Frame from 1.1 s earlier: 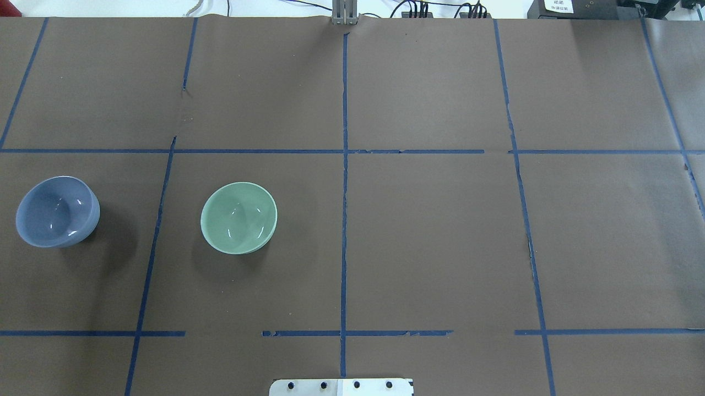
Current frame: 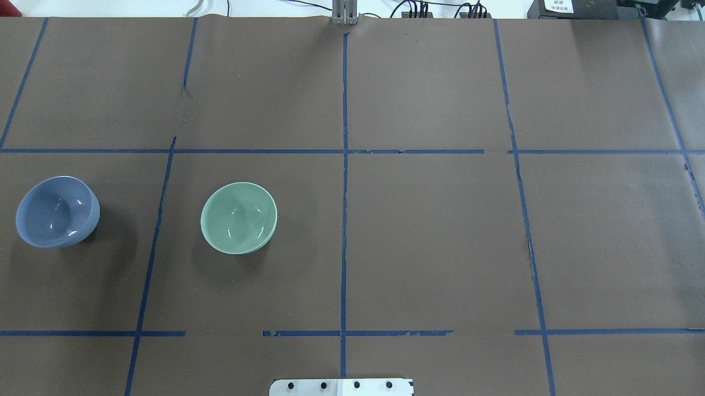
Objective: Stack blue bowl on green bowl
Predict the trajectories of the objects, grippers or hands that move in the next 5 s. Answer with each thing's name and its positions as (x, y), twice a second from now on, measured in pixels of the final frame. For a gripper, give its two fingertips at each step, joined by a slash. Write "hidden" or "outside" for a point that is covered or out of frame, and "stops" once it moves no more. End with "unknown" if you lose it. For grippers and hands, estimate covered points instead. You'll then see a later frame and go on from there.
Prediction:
blue bowl: (57, 211) (57, 211) (57, 211) (57, 211) (57, 211) (57, 211) (57, 211) (69, 205) (119, 202) (193, 203) (245, 205)
black robot gripper: outside outside outside outside (23, 166)/(7, 165) (35, 194)/(16, 193) (31, 210)/(17, 210) (39, 203)/(29, 203) (88, 200)/(78, 201) (163, 203)/(153, 206) (214, 207)/(205, 211)

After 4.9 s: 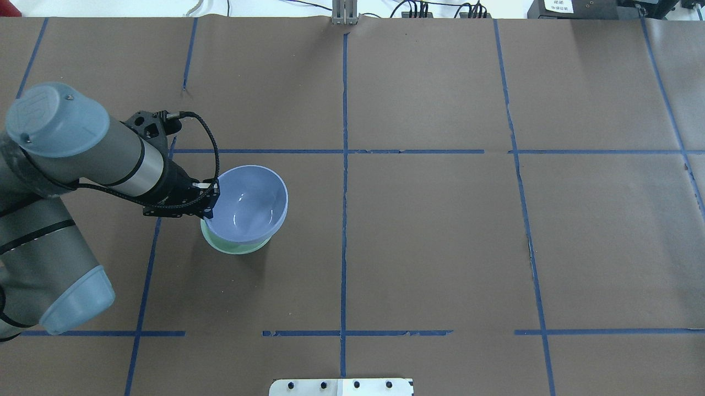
blue bowl: (247, 204) (241, 207) (235, 211) stops
black robot gripper: (216, 206)/(207, 210) (210, 209)/(201, 213) (203, 212)/(196, 216) (204, 209)/(194, 211) (207, 203)/(193, 203) (194, 195)/(177, 193) (79, 175)/(66, 173) outside outside outside outside

